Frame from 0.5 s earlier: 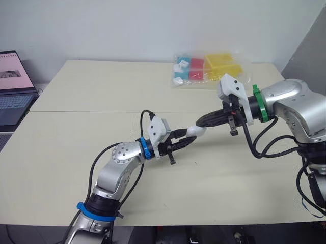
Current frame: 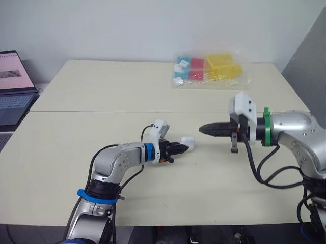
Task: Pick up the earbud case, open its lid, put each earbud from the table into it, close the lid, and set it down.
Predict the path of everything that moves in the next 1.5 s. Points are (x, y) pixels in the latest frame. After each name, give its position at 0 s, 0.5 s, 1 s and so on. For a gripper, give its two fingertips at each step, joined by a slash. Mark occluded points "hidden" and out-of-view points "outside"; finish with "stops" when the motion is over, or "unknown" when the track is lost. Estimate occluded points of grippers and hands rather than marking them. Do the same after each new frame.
white earbud case: (187, 143) (183, 146) (176, 147) (177, 147)
left gripper: (189, 148)/(184, 144) (185, 150)/(181, 147) (174, 154)/(165, 149) (155, 159)/(146, 142)
right gripper: (199, 130)/(199, 128) (208, 145)/(208, 143) (211, 150)/(212, 148) (216, 155)/(218, 138)

